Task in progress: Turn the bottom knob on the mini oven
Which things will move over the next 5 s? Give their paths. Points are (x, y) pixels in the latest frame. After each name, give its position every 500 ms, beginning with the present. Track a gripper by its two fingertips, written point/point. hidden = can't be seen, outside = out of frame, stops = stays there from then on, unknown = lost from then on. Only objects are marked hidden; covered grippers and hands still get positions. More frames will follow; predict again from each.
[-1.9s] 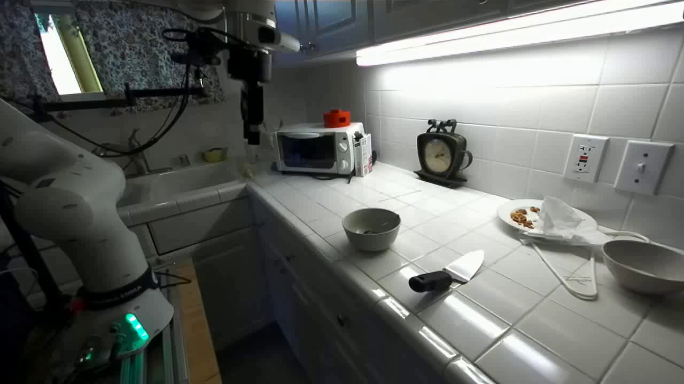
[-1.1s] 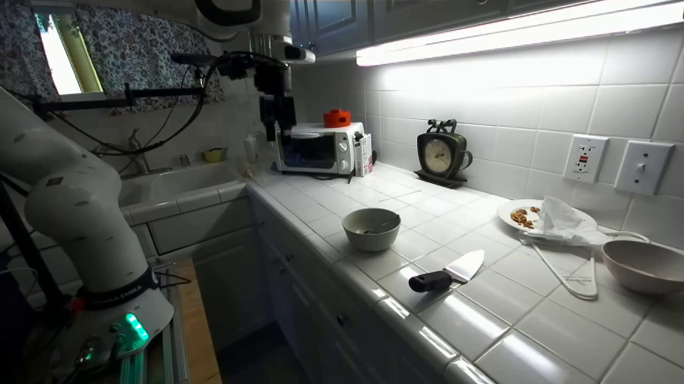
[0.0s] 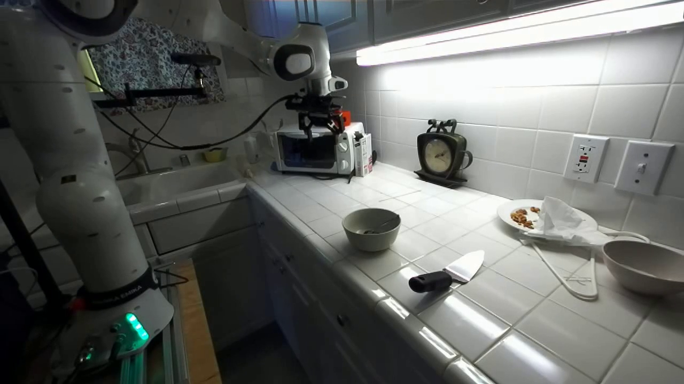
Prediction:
gripper: (336, 144)/(313, 142) (346, 151)/(325, 148) (350, 159)/(330, 154) (347, 162)/(329, 156) (347, 161)/(329, 155) (348, 160)/(331, 155) (347, 163)/(337, 161) (346, 163)/(339, 161) stops

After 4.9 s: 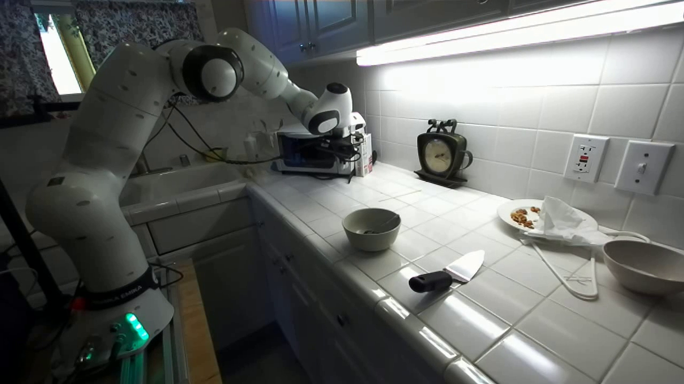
gripper: (345, 163)/(343, 162) (347, 164)/(345, 163) (350, 165)/(348, 164) (354, 166)/(352, 164) (356, 167)/(354, 165) (357, 168)/(355, 166) (357, 170)/(356, 167) (360, 175)/(356, 167) (367, 179)/(356, 163) (373, 172)/(357, 159) (376, 160)/(358, 152)

